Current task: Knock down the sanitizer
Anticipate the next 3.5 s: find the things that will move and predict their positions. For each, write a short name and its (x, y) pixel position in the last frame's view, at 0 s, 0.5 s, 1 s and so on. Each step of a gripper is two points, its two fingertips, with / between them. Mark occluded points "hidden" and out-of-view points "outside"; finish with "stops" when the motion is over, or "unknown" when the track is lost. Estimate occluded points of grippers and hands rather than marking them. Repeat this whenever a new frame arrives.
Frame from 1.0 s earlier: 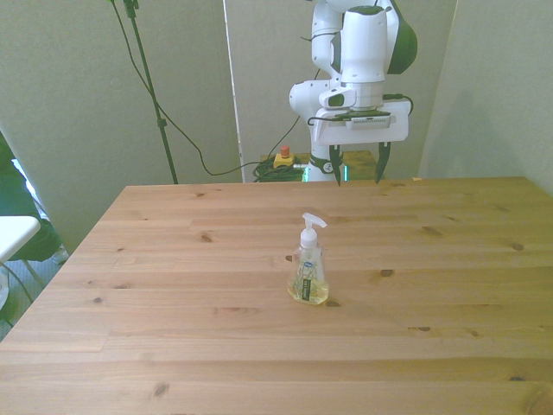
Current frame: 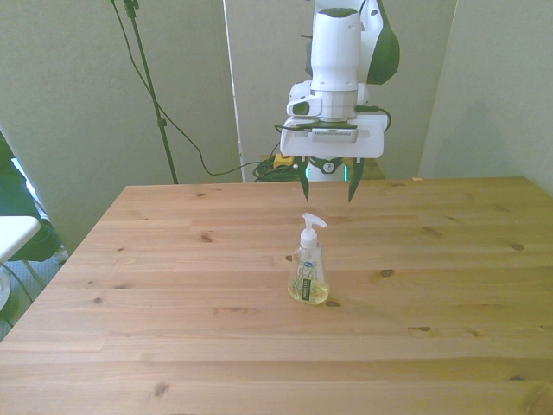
clear sanitizer pump bottle: (308, 266) (308, 266) (308, 266) (308, 266) (307, 275) (301, 320) (297, 348) (297, 348)
robot gripper: (308, 201)/(349, 202) (313, 218)/(345, 220) (319, 235)/(341, 237) (319, 247)/(331, 248) (316, 262)/(318, 262) (299, 291)/(302, 291) (291, 306)/(293, 306) (294, 303)/(296, 303)

